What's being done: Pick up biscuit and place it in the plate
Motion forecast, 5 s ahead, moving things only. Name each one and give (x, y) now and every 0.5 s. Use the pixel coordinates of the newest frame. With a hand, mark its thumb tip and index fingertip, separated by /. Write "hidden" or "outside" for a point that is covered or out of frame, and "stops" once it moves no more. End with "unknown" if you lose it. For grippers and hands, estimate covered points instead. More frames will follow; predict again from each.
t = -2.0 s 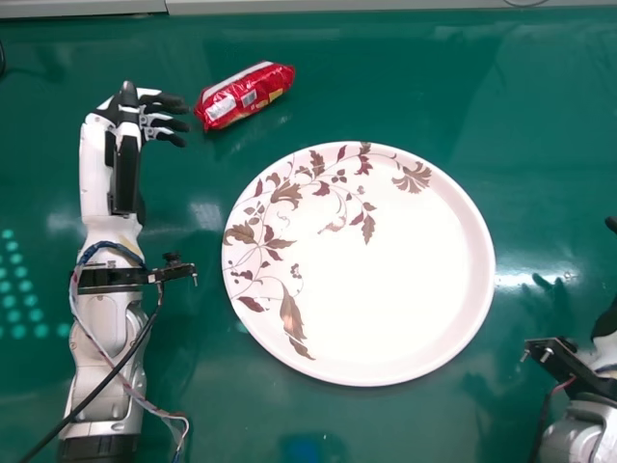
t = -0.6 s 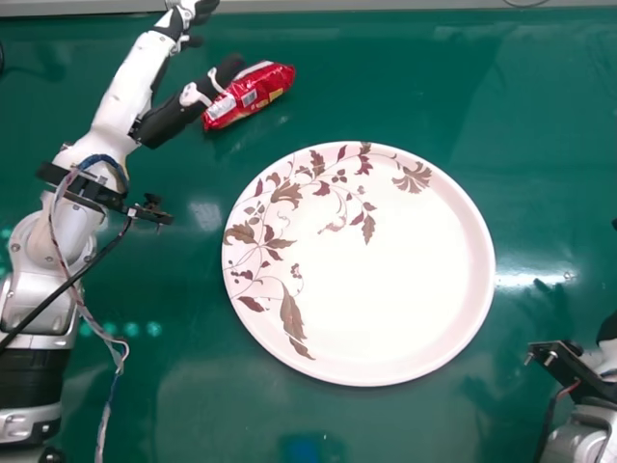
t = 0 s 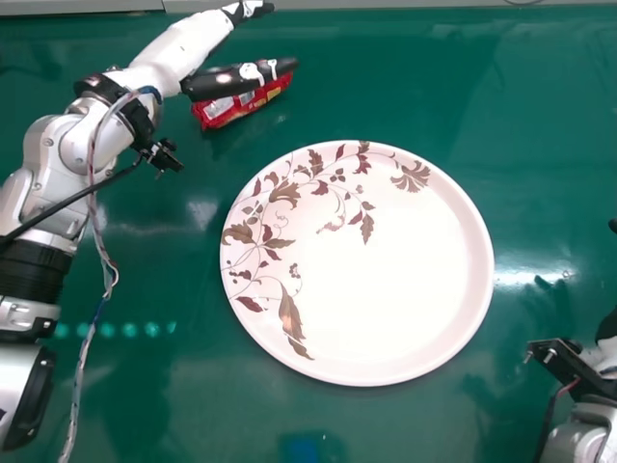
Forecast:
red biscuit packet: (245, 95) (245, 95) (245, 95) (245, 95) (245, 95) (245, 95) (244, 93) (245, 93) (246, 96) (252, 94) (268, 66)
left robot hand: (295, 64)/(272, 8) (275, 76)/(245, 20) (265, 96)/(237, 47) (271, 106)/(243, 59) (270, 107)/(242, 60) (270, 105)/(241, 57) (268, 120)/(238, 73) (266, 124)/(234, 78) (256, 118)/(235, 81) (260, 115)/(241, 79) (277, 85)/(258, 56)

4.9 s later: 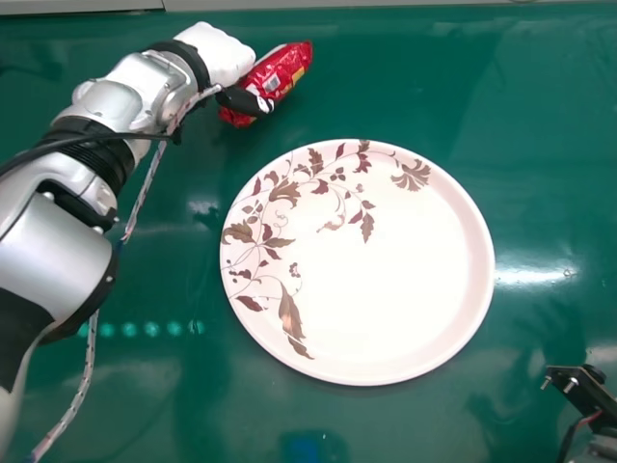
red biscuit packet: (265, 83) (280, 0) (338, 21) (350, 131) (345, 228) (340, 238) (339, 231) stops
left robot hand: (272, 106)/(252, 69) (299, 0)/(281, 0) (348, 52)/(333, 0) (343, 158)/(346, 103) (346, 211)/(333, 186) (349, 216)/(333, 195) (358, 185)/(376, 146) (334, 85)/(345, 68) (282, 43)/(290, 45) (251, 25)/(266, 32) (192, 50)/(217, 48)

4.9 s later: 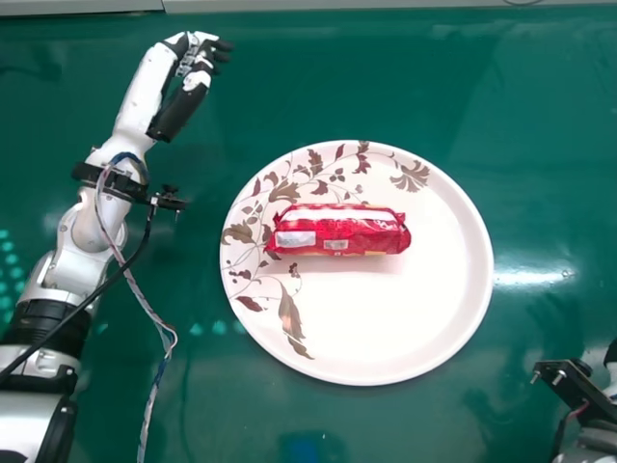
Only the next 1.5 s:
left robot hand: (209, 45)/(231, 46) (121, 70)/(158, 54) (99, 67)/(140, 59) (81, 64)/(126, 64)

